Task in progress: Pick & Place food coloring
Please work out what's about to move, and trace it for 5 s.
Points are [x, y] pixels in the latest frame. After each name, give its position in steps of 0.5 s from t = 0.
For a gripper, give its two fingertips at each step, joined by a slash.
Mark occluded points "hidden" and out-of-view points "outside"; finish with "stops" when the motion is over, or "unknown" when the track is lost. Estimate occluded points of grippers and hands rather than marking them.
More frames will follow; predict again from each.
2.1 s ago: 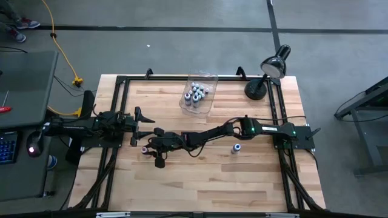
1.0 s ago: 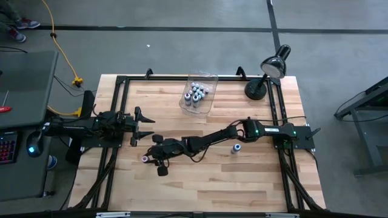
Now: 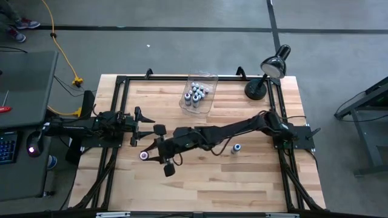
pink food coloring bottle: [145, 156] [147, 131] [160, 99] [174, 81] [187, 75] [201, 75] [209, 81] [209, 89] [204, 92] stops
robot's right gripper: [142, 160]/[141, 154] [145, 137]/[145, 131] [153, 105]/[154, 99] [170, 76]/[173, 72] [181, 72]/[184, 68] [201, 73]/[204, 68] [209, 82]/[212, 78] [206, 88]/[208, 85] [201, 91]/[203, 88] stops

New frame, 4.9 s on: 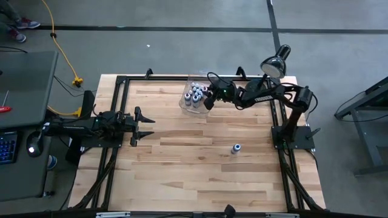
robot's right gripper: [203, 91]/[205, 89] [203, 91]/[206, 88] [203, 90]/[208, 85] [204, 91]/[210, 85] [210, 88]/[215, 81] [224, 101]/[229, 93] [236, 122]/[238, 113] [248, 138]/[248, 128] [244, 147]/[247, 137] [236, 148]/[243, 144] [234, 149]/[242, 145]

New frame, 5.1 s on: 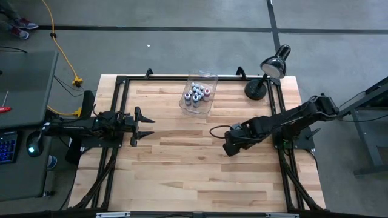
blue food coloring bottle: hidden hidden hidden hidden [232, 137] [222, 117] [206, 97] [203, 89] [204, 93] hidden hidden
robot's right gripper: [234, 150]/[242, 146] [234, 149]/[241, 146] [236, 149]/[239, 147] [236, 148]/[239, 146] [239, 138]/[241, 135] [228, 119]/[230, 115] [211, 98]/[212, 94] [208, 89]/[209, 85] [209, 94]/[210, 91] [207, 101]/[208, 98] [207, 105]/[208, 101]

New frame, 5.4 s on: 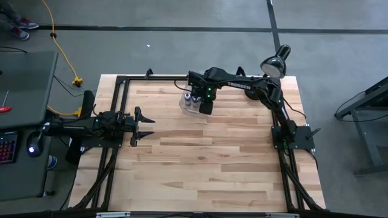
robot's right gripper: [207, 106]/[208, 103] [207, 105]/[208, 100] [207, 101]/[209, 93] [217, 105]/[217, 98] [229, 122]/[229, 122] [233, 128]/[233, 127] [243, 128]/[243, 128] [250, 126]/[250, 126] [248, 130]/[248, 130] [243, 131]/[243, 131] [243, 131]/[242, 131]

